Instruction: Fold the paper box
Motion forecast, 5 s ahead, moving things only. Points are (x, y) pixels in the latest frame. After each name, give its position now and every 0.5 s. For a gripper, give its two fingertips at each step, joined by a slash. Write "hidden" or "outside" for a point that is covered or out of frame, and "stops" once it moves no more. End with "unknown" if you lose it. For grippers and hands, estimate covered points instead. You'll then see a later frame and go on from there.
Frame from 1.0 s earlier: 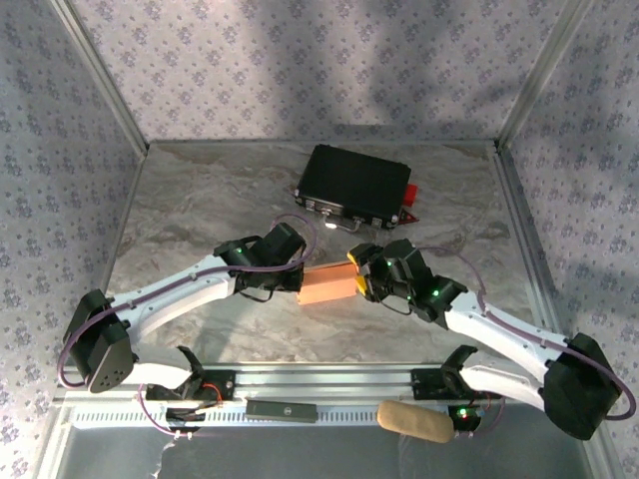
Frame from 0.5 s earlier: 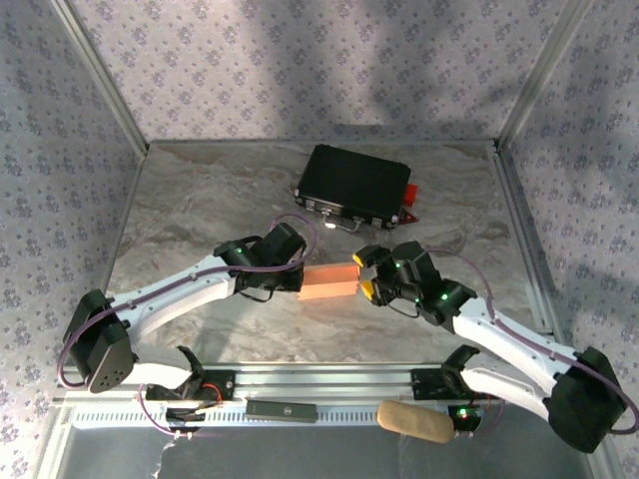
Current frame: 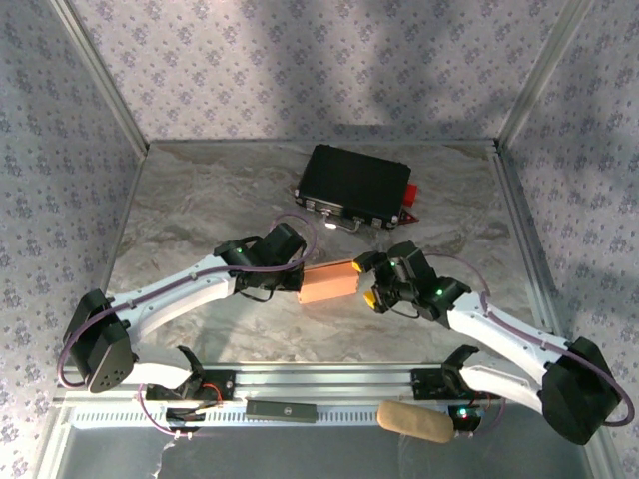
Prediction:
robot's left gripper: (295, 279)/(297, 279) (295, 279)/(297, 279) (291, 279)/(302, 280) (279, 267)/(293, 264) (286, 274)/(299, 270) (290, 276)/(299, 273) (294, 275)/(297, 274) (282, 275)/(293, 271) (273, 266)/(283, 265) (257, 281)/(264, 288) (262, 285)/(269, 290)
robot's right gripper: (355, 266)/(365, 293) (352, 256)/(362, 284) (351, 262)/(357, 282) (351, 265)/(357, 282) (351, 267)/(355, 280) (351, 269)/(355, 280) (351, 270)/(354, 278) (351, 268)/(361, 290) (324, 255)/(336, 284) (317, 263)/(326, 291) (314, 266)/(322, 284)

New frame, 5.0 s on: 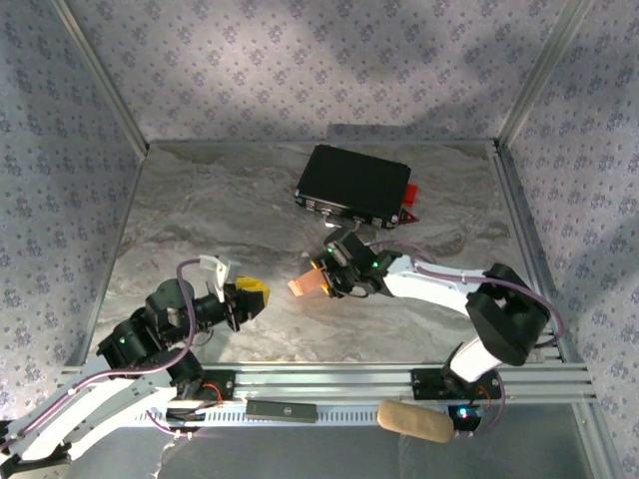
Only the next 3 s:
robot's left gripper: (263, 284)/(270, 290) (270, 282)/(277, 287) (271, 279)/(278, 284) (256, 264)/(284, 271) (194, 249)/(226, 232) (169, 265)/(205, 254) (181, 241)/(217, 239)
robot's right gripper: (316, 266)/(323, 283) (326, 274)/(337, 294) (332, 278)/(348, 301) (387, 247)/(414, 270) (457, 239)/(493, 262) (452, 253)/(489, 265) (438, 239)/(474, 247)

